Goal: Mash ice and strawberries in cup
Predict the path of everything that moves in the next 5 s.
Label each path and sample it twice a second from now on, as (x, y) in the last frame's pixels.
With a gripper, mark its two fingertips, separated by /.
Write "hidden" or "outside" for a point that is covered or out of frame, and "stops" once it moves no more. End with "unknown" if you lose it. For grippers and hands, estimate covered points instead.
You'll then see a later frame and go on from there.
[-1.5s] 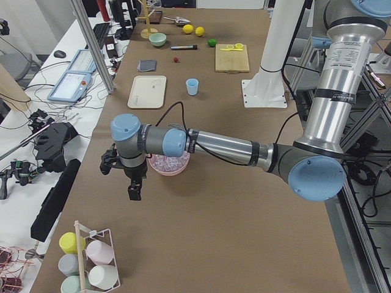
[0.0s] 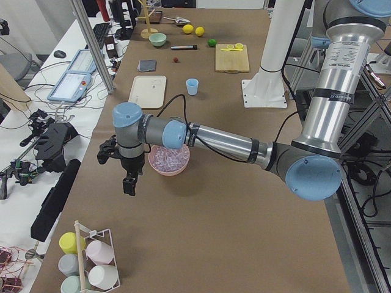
robot's left gripper: (132, 195)/(139, 176) (133, 190)/(140, 172) (133, 181)/(141, 163) (136, 166)/(147, 150) (145, 152)/(158, 140) (153, 153)/(168, 144) (158, 160)/(172, 151) (164, 161)/(178, 153) (165, 165)/(179, 157) (167, 163)/(176, 158) (168, 158)/(168, 158)
robot's right gripper: (186, 8)/(186, 2) (186, 8)/(186, 2) (186, 8)/(186, 2) (187, 8)/(188, 3) (189, 9)/(189, 3) (190, 10)/(191, 4) (191, 10)/(192, 4) (193, 9)/(193, 4) stops

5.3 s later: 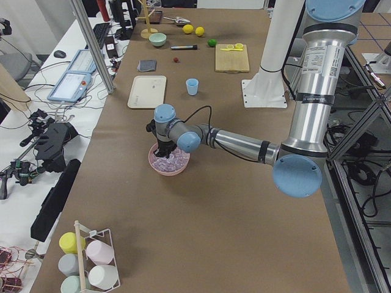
clear ice cube: (159, 162) (159, 162) (159, 162) (159, 162) (159, 162) (159, 162) (159, 162) (159, 162) (159, 162) (157, 158) (156, 154)
robot's left gripper: (167, 158)/(167, 158) (161, 158)/(170, 151) (157, 160)/(170, 150) (160, 160)/(170, 153) (164, 158)/(167, 155) (164, 154)/(164, 154) (161, 157)/(168, 152) (160, 162)/(173, 152) (163, 165)/(175, 155) (167, 159)/(171, 156) (164, 157)/(168, 154)

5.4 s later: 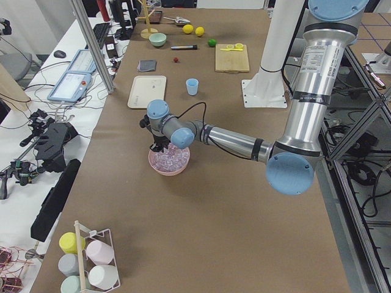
clear ice cube: (155, 151) (156, 132) (158, 113) hidden hidden hidden hidden hidden hidden hidden hidden
robot's left gripper: (162, 152)/(166, 149) (158, 137)/(161, 134) (163, 113)/(166, 110) (175, 93)/(177, 90) (185, 82)/(187, 79) (192, 80)/(193, 77) (192, 84)/(193, 81) (192, 84)/(194, 81) (185, 84)/(191, 72) (173, 88)/(182, 76) (164, 100)/(175, 90)

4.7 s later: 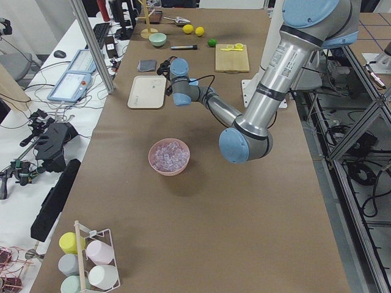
clear ice cube: (159, 165) (159, 165) (159, 165) (159, 165) (159, 165) (159, 165) (159, 165) (159, 165) (159, 165) (157, 160) (154, 153)
robot's left gripper: (170, 93)/(179, 82) (161, 106)/(173, 96) (159, 126)/(172, 116) (162, 143)/(175, 132) (161, 156)/(175, 145) (162, 160)/(175, 149) (165, 162)/(177, 151) (164, 164)/(177, 153) (165, 164)/(176, 154) (169, 161)/(172, 158) (167, 159)/(171, 156)

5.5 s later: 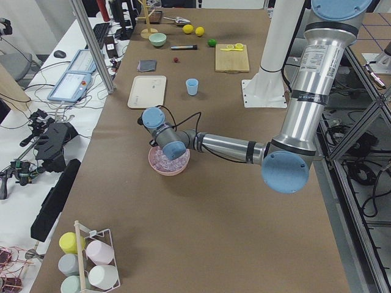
clear ice cube: (152, 146) hidden hidden (183, 90) (186, 87) (189, 84) hidden hidden hidden hidden hidden
robot's left gripper: (163, 142)/(166, 139) (162, 119)/(165, 116) (170, 102)/(173, 99) (182, 91)/(184, 88) (190, 83)/(192, 80) (189, 81)/(191, 78) (189, 81)/(190, 78) (186, 84)/(191, 75) (175, 89)/(183, 78) (166, 101)/(175, 90) (156, 120)/(169, 110)

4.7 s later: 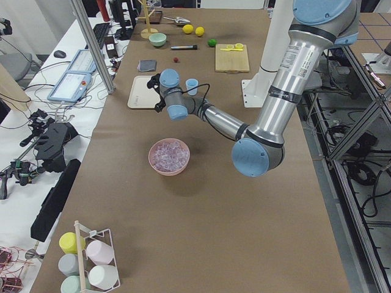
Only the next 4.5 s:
robot's left gripper: (161, 108)/(172, 98) (155, 128)/(168, 118) (153, 146)/(167, 136) (156, 157)/(168, 149) (161, 163)/(172, 156) (164, 163)/(176, 155) (169, 162)/(179, 155) (172, 163)/(180, 157) (173, 159)/(176, 156) (165, 150)/(168, 147)

